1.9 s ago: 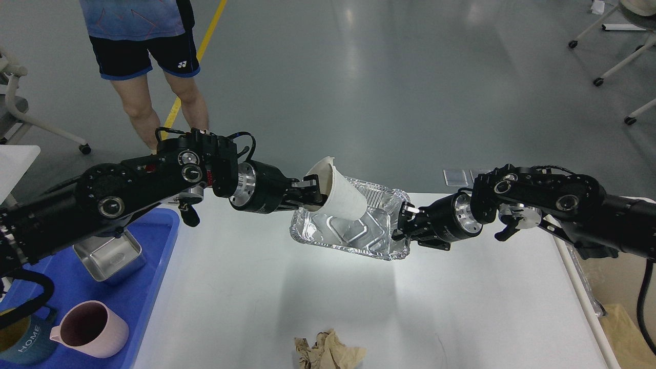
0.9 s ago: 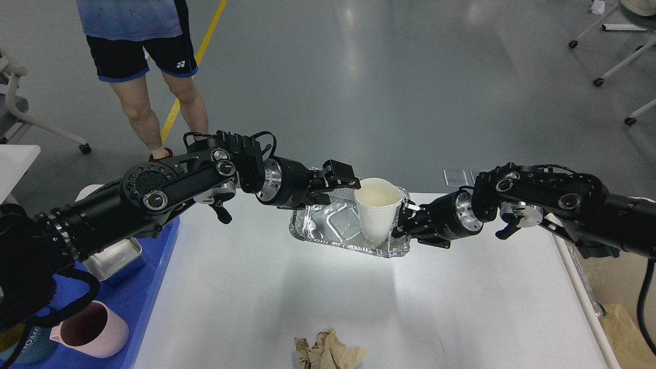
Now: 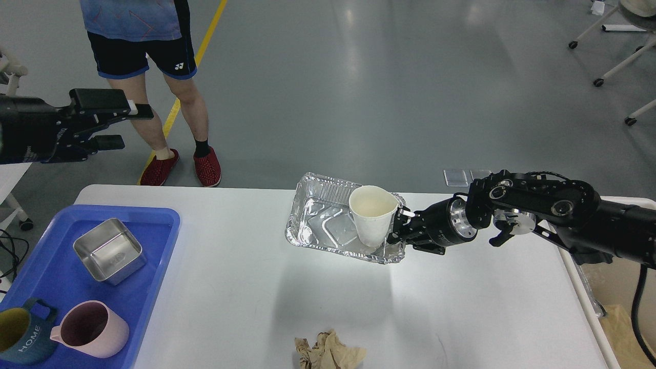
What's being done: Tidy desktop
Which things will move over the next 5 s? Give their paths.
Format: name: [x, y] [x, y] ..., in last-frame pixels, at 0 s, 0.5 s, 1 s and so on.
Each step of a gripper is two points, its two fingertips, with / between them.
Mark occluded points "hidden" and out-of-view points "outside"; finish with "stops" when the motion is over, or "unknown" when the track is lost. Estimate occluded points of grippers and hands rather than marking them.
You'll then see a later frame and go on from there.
crumpled brown paper: [329, 353] [329, 353] [329, 353] [329, 353] [334, 353] [342, 353] [346, 354] [304, 335] [213, 283] [156, 227] [200, 188]
robot's left gripper: [161, 110]/[133, 136] [131, 142]/[107, 172] [267, 238]/[241, 262] [317, 362]/outside [331, 345]/[301, 364] [348, 349]/[319, 368] [334, 367]/[332, 368] [310, 324]/[310, 324] [199, 294]/[199, 295] [140, 201]/[140, 201] [168, 161]/[167, 162]

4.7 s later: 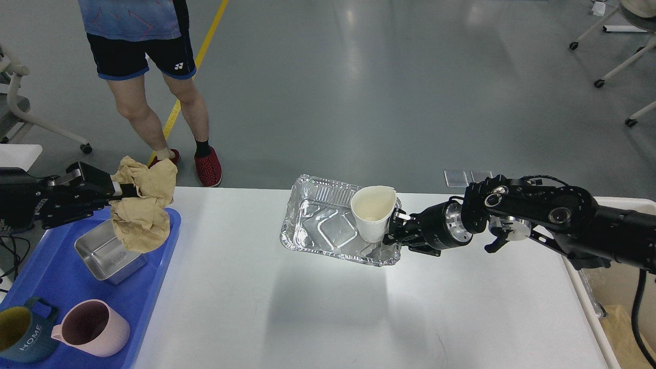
white paper cup: [373, 213] [369, 211] [370, 211] [369, 212] [369, 213] [370, 213] [370, 212] [372, 213] [403, 209] [470, 201] [543, 203]
aluminium foil tray: [341, 220] [337, 219] [338, 220] [337, 222] [337, 224] [337, 224] [338, 222] [340, 222] [376, 213] [454, 195] [536, 188]
crumpled brown paper: [144, 203] [252, 175] [325, 192] [332, 208] [329, 220] [328, 221] [325, 221] [328, 221] [363, 210] [439, 189] [520, 177]
robot's left gripper: [137, 192]/[137, 193] [238, 165]/[238, 165] [315, 180]/[313, 181] [331, 193]/[310, 204] [335, 187]/[306, 203] [337, 185]/[307, 201] [302, 118]/[281, 148] [209, 97]/[227, 138] [159, 104]/[193, 135] [169, 118]/[201, 148] [192, 127]/[222, 157]
robot's right gripper: [382, 239]/[382, 239] [378, 238]/[378, 238] [379, 237]/[379, 237] [380, 238]/[380, 238] [380, 238]/[380, 238] [381, 237]/[381, 237] [380, 237]/[380, 237] [382, 237]/[382, 237] [384, 237]/[384, 237] [410, 225]/[410, 225] [566, 217]/[566, 217]

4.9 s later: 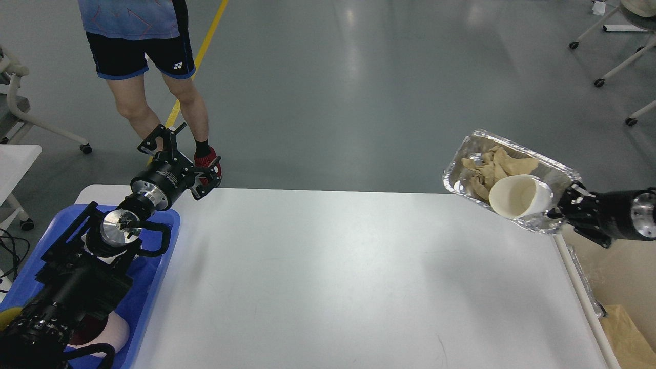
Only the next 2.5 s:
white paper cup: [520, 196] [612, 231] [645, 259] hidden hidden hidden
aluminium foil tray: [511, 181] [605, 216] [644, 245] [615, 301] [605, 315] [605, 315]
crumpled brown paper: [496, 172] [595, 204] [634, 235] hidden hidden hidden
robot's left gripper: [185, 126]/[216, 156] [198, 130]/[228, 160] [201, 133]/[230, 163] [199, 133]/[228, 163] [187, 135]/[216, 164] [189, 131]/[219, 161]
robot's right gripper: [525, 209]/[525, 209] [653, 256]/[653, 256] outside outside outside [588, 135]/[563, 171]

